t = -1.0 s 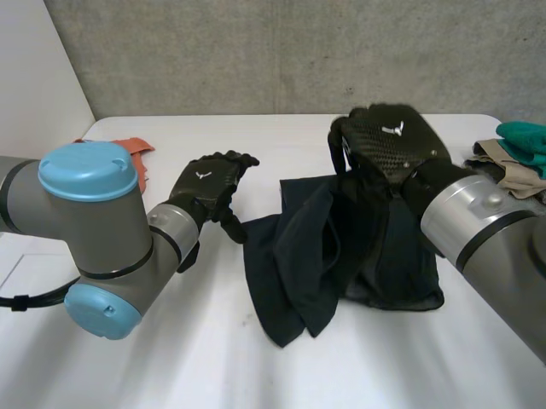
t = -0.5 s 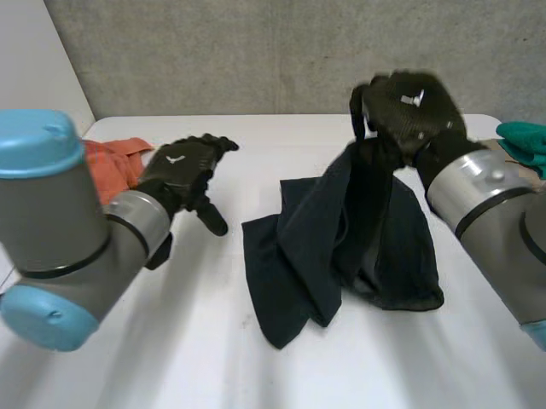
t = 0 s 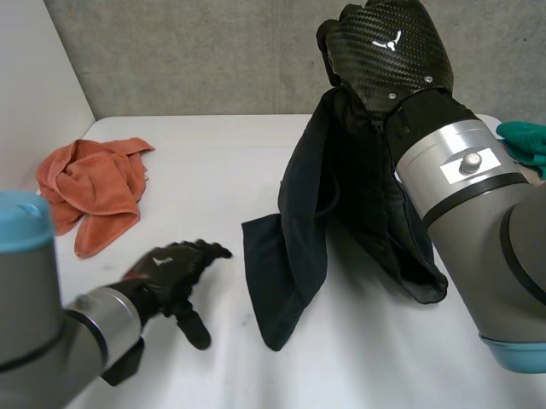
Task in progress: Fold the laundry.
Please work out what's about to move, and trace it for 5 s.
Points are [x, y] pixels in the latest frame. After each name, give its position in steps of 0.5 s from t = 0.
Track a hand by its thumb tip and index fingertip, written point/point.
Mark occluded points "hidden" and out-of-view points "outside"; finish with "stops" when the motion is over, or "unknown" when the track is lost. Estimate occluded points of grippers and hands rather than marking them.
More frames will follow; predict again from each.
dark navy shorts: [341, 217] [340, 200] [306, 168] [273, 136] [273, 183] [273, 209] [271, 206] [270, 203] [268, 195] [273, 167] [293, 105]
left robot hand: [203, 343]/[229, 255] [290, 356]/[300, 281] outside outside [152, 24]/[157, 14] [207, 77]/[195, 0] [200, 142]/[198, 81] [193, 207]/[202, 161] [188, 240]/[203, 211] [176, 134]/[182, 118] [152, 60]/[158, 47]
right robot hand: [343, 98]/[336, 85] [328, 72]/[317, 58] [386, 49]/[377, 35] [444, 26]/[437, 13] [405, 55]/[403, 44] [354, 95]/[360, 5] [357, 144]/[356, 78] [360, 194]/[353, 151] [362, 219]/[351, 197] [383, 127]/[375, 113] [414, 55]/[407, 43]

